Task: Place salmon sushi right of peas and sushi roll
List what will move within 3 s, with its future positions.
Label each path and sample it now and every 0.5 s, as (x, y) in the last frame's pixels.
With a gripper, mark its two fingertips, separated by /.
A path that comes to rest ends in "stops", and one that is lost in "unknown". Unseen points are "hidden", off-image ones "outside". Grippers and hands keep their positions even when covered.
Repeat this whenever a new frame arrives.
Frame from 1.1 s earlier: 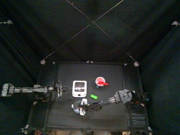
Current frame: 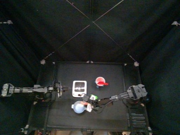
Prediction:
salmon sushi: (84, 103) (91, 100) (100, 100) (104, 100) stops
right gripper: (83, 105)/(85, 102) (90, 102)/(92, 99) (99, 101)/(102, 99) (102, 101)/(106, 100) stops

